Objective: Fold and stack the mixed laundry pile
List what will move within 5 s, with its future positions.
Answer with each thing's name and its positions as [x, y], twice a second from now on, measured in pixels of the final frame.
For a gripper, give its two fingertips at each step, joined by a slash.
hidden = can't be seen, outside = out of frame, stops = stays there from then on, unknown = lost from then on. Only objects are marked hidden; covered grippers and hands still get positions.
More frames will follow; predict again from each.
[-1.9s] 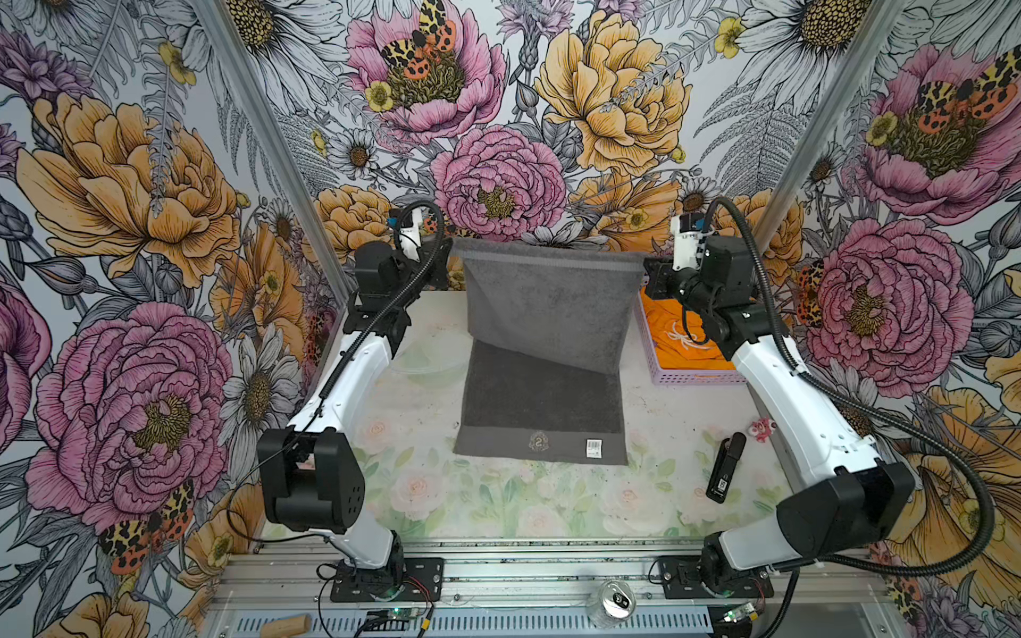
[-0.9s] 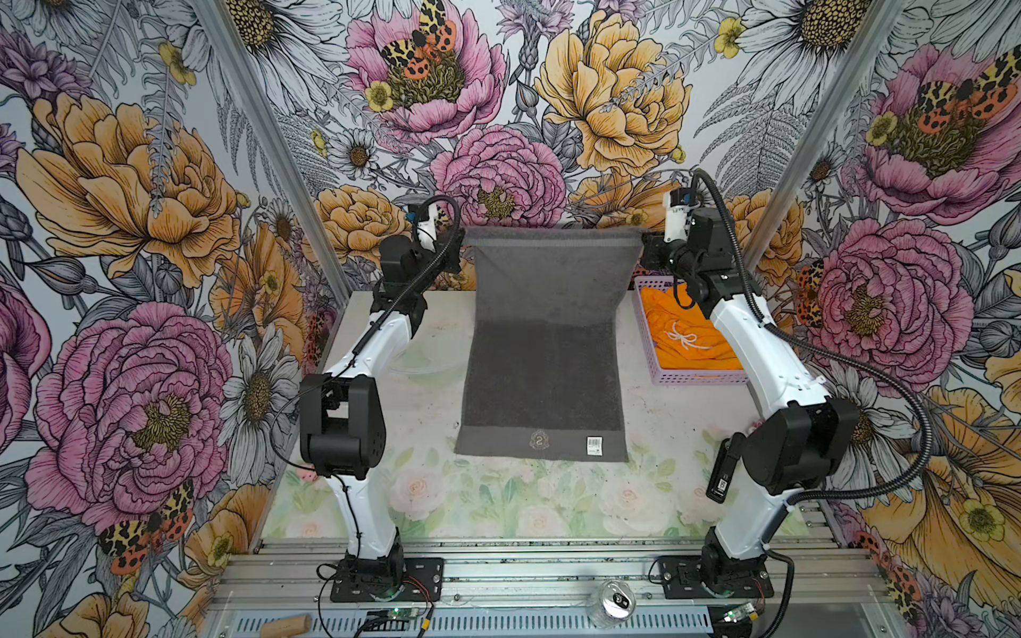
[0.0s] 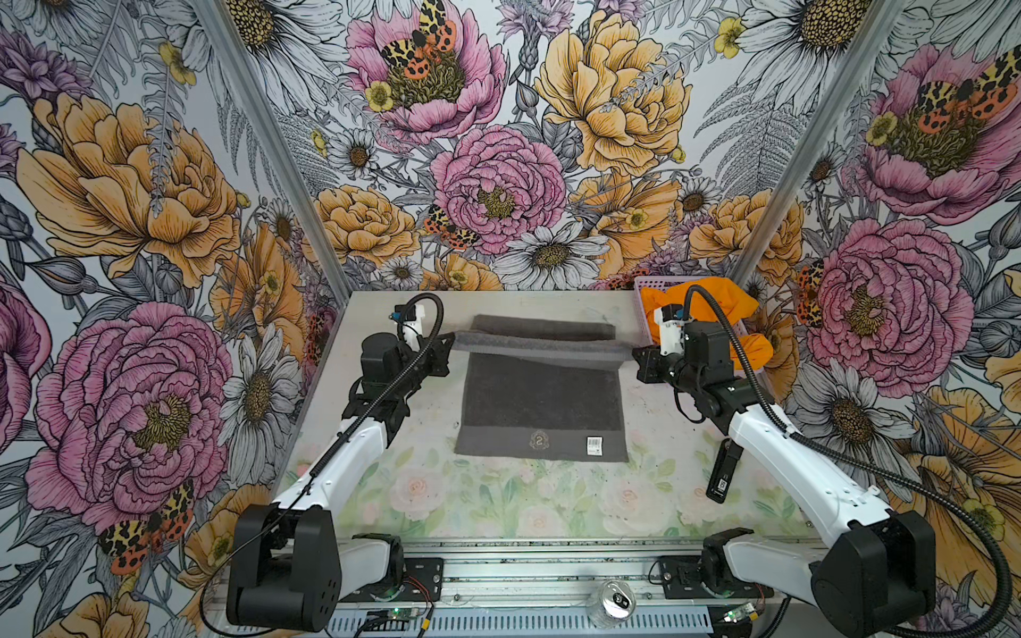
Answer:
gray towel: [542, 389] [542, 390] [542, 392] [542, 394] [543, 396] [544, 397] [544, 397] [542, 412] [540, 430] stops
left gripper: [455, 337]/[455, 341] [457, 383]/[457, 389] [457, 422]/[457, 428] [459, 441]/[459, 447] [462, 452]/[461, 459] [468, 444]/[464, 457] [487, 422]/[483, 437] [498, 427]/[496, 439] [490, 419]/[489, 432] [477, 369]/[476, 384] [473, 356]/[473, 369]
right gripper: [633, 351]/[633, 357] [631, 387]/[631, 394] [629, 419]/[629, 426] [630, 439]/[630, 446] [631, 452]/[631, 458] [632, 449]/[632, 459] [613, 428]/[613, 441] [591, 431]/[593, 443] [590, 424]/[593, 437] [592, 372]/[594, 386] [596, 355]/[596, 368]

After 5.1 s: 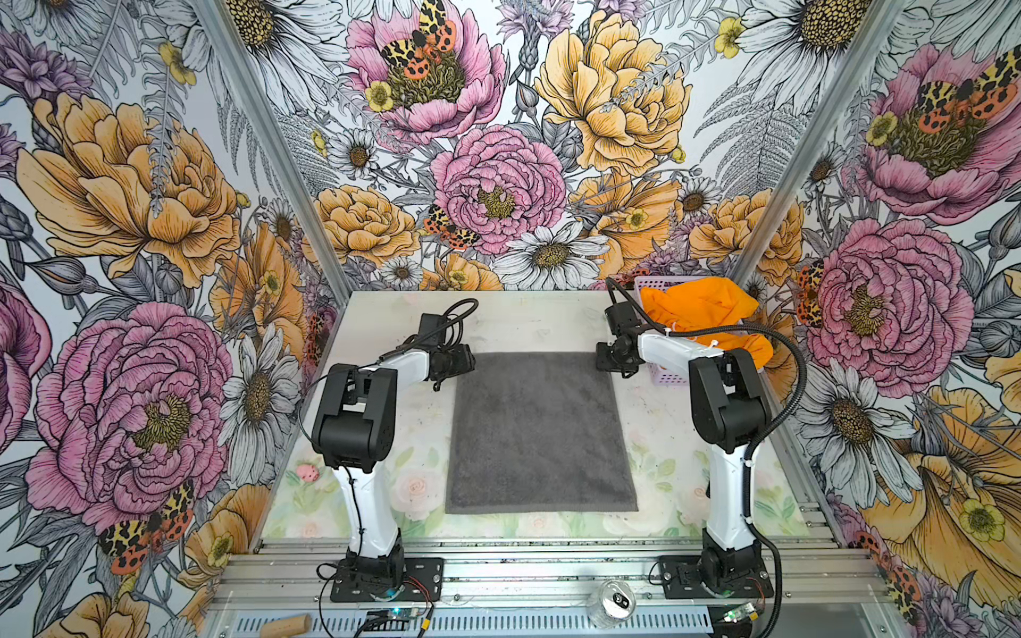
gray towel: [539, 434] [539, 434] [539, 434] [539, 434] [539, 432] [539, 440] [539, 456] [539, 464] stops
left gripper: [474, 356]/[474, 368] [472, 355]/[472, 365] [471, 355]/[471, 363] [471, 355]/[471, 362] [466, 353]/[466, 359] [457, 375]/[457, 382] [455, 410]/[455, 417] [454, 440]/[454, 446] [456, 456]/[456, 462] [463, 458]/[462, 465] [472, 456]/[470, 464]
right gripper: [597, 354]/[597, 367] [596, 352]/[597, 362] [595, 351]/[596, 360] [595, 352]/[595, 359] [601, 352]/[601, 359] [609, 376]/[609, 382] [617, 412]/[617, 418] [620, 444]/[621, 450] [622, 458]/[623, 464] [615, 459]/[617, 465] [601, 457]/[603, 464]

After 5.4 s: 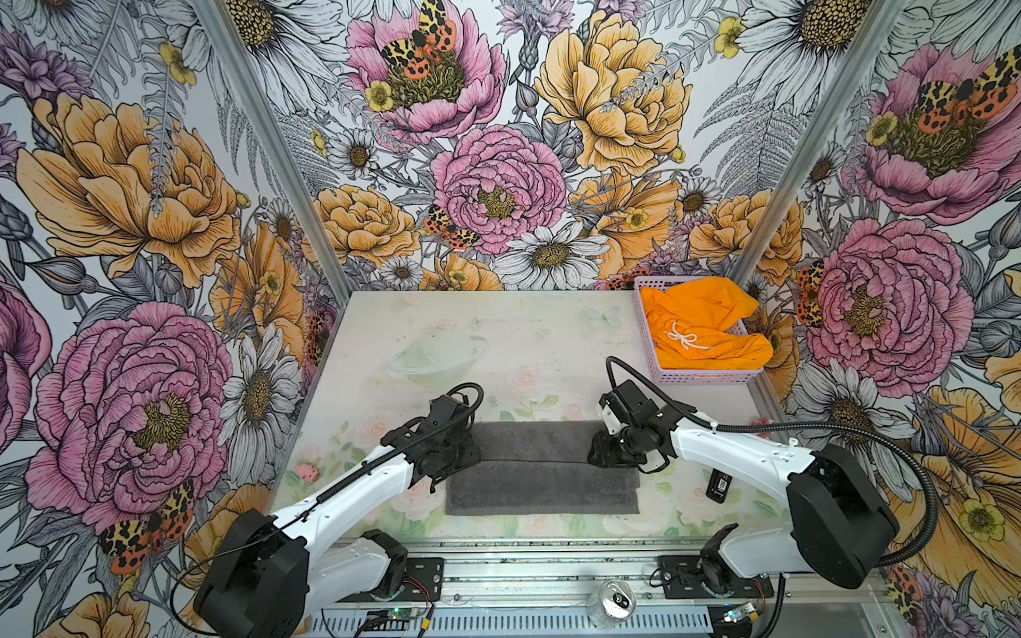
gray towel: [539, 467] [542, 470] [529, 451] [504, 415] [493, 401] [479, 393] [419, 366] [408, 359] [402, 354] [398, 357] [392, 360]
left gripper: [480, 455]/[477, 463] [477, 471]/[474, 479] [474, 446]/[469, 455] [463, 403]/[459, 412] [490, 390]/[487, 401] [514, 389]/[513, 401] [449, 355]/[447, 368] [434, 346]/[432, 359] [424, 341]/[422, 354] stops
right gripper: [589, 456]/[590, 463] [587, 465]/[589, 473] [567, 440]/[569, 450] [540, 404]/[542, 415] [549, 384]/[550, 397] [579, 379]/[579, 394] [584, 376]/[584, 390] [627, 345]/[634, 358] [656, 331]/[666, 341] [662, 338]/[668, 345] [681, 309]/[684, 317]

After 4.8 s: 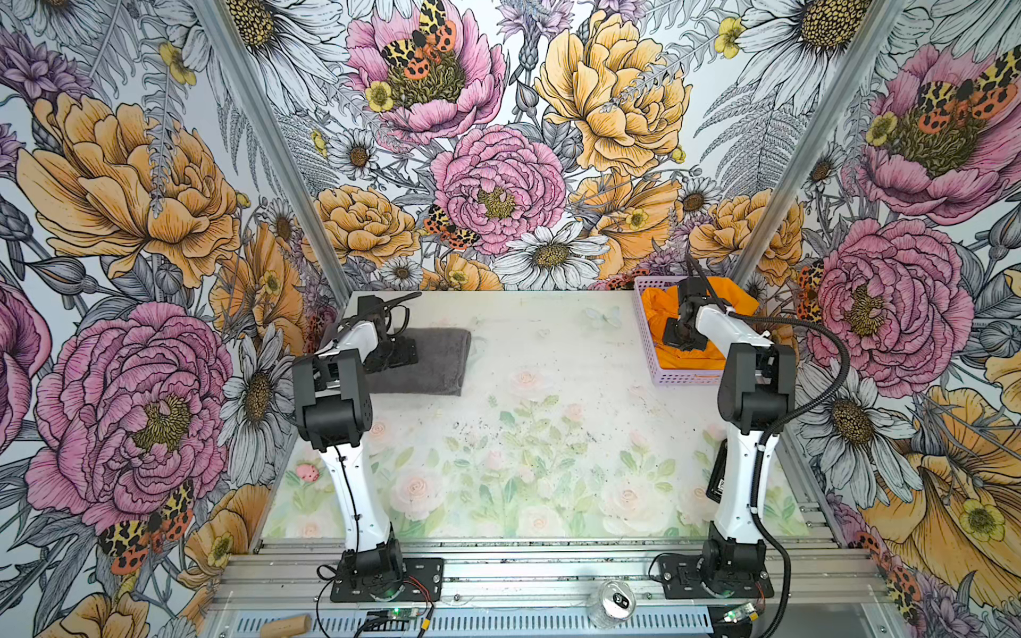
orange drawstring shorts: [700, 327] [707, 309] [670, 289] [614, 307] [580, 358] [547, 408] [537, 424] [543, 424] [554, 434] stops
left gripper: [418, 349]/[416, 360] [438, 330]/[438, 348] [465, 327]/[465, 347] [462, 329]/[462, 349] [440, 333]/[441, 353] [421, 339]/[422, 360] [433, 378]/[435, 397] [444, 416]/[450, 434] [452, 436]/[457, 450] [452, 418]/[456, 429] [451, 397]/[456, 408]
right gripper: [664, 337]/[668, 343] [707, 269]/[707, 278] [684, 222]/[685, 230] [634, 241]/[636, 249] [569, 317]/[570, 324] [509, 386]/[509, 393] [534, 389]/[537, 400] [577, 416]/[580, 427] [598, 436]/[601, 447] [593, 375]/[595, 387] [602, 360]/[603, 368]

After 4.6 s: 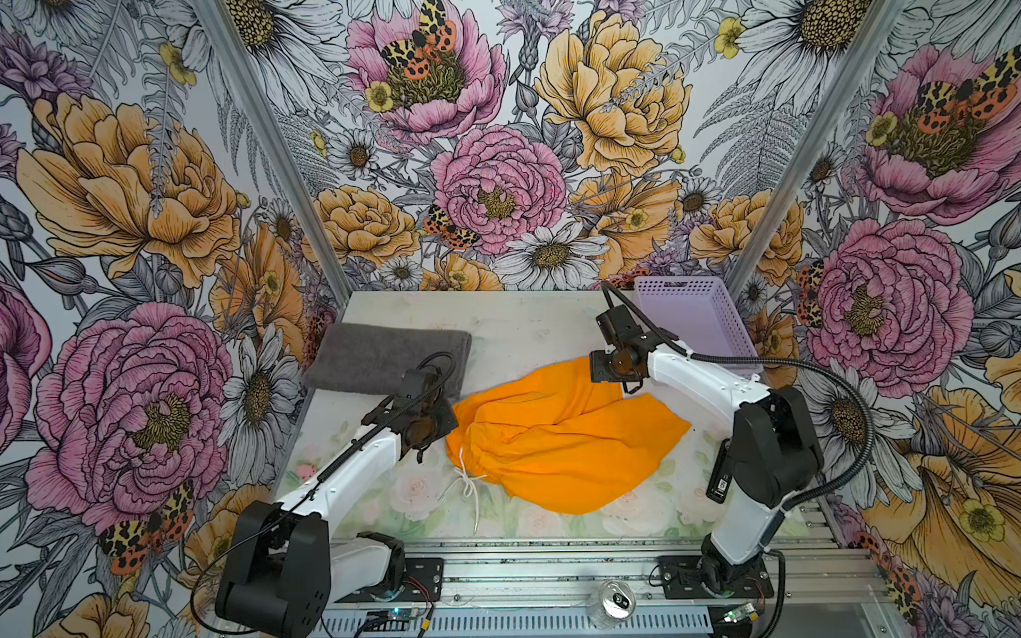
orange drawstring shorts: [565, 434] [560, 431] [554, 416] [542, 392] [546, 378] [550, 394] stops
left gripper: [451, 415]/[456, 426] [451, 394]/[456, 405] [440, 372]/[443, 381] [419, 339]/[422, 347] [397, 335]/[400, 343] [444, 331]/[445, 339] [461, 330]/[461, 338] [457, 323]/[458, 333] [446, 361]/[449, 379] [448, 387]/[451, 402] [450, 394]/[451, 407]
right gripper: [592, 365]/[594, 378] [603, 359]/[605, 367] [615, 342]/[615, 350] [663, 307]/[662, 315] [715, 292]/[715, 300] [656, 305]/[656, 313] [632, 322]/[632, 331] [631, 321]/[631, 333] [615, 417]/[617, 432] [630, 456]/[629, 475] [630, 477]/[630, 487]

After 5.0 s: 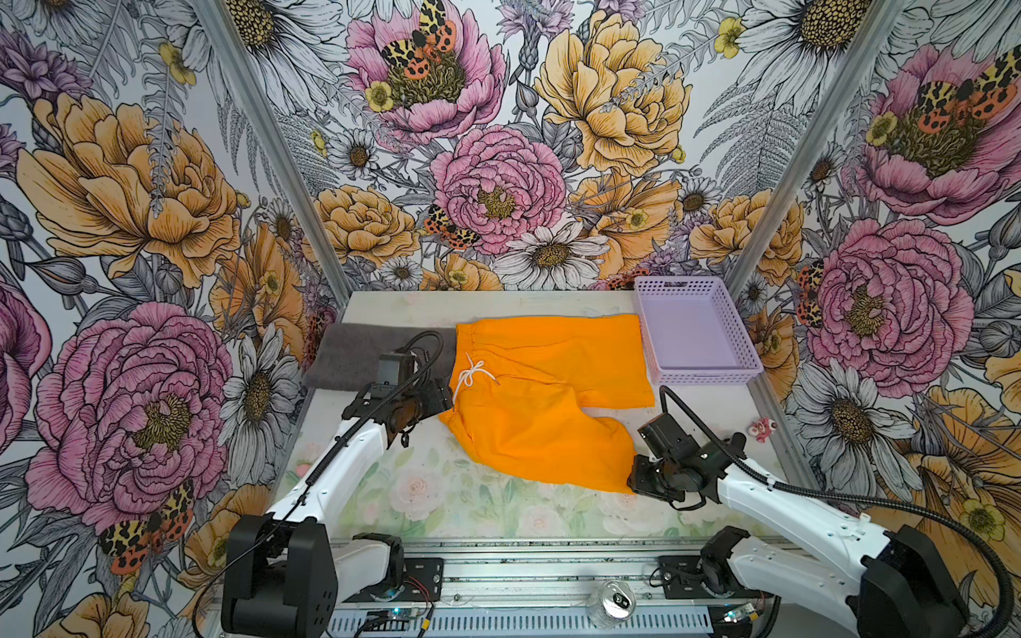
orange drawstring shorts: [546, 397] [546, 399] [547, 405] [549, 408] [549, 408] [554, 408] [561, 409] stops
left gripper: [450, 394]/[451, 407] [450, 394]/[451, 407] [450, 394]/[451, 407] [455, 396]/[455, 408] [456, 396]/[456, 408] [456, 396]/[456, 408] [457, 396]/[457, 408] [465, 399]/[465, 413] [473, 412]/[473, 425] stops
right gripper: [630, 477]/[630, 486] [629, 480]/[629, 488] [633, 508]/[633, 516] [641, 455]/[643, 471] [629, 450]/[632, 459] [642, 441]/[644, 449] [661, 448]/[661, 458] [661, 447]/[661, 461] [659, 441]/[658, 454] [648, 438]/[650, 451] [633, 441]/[639, 456]

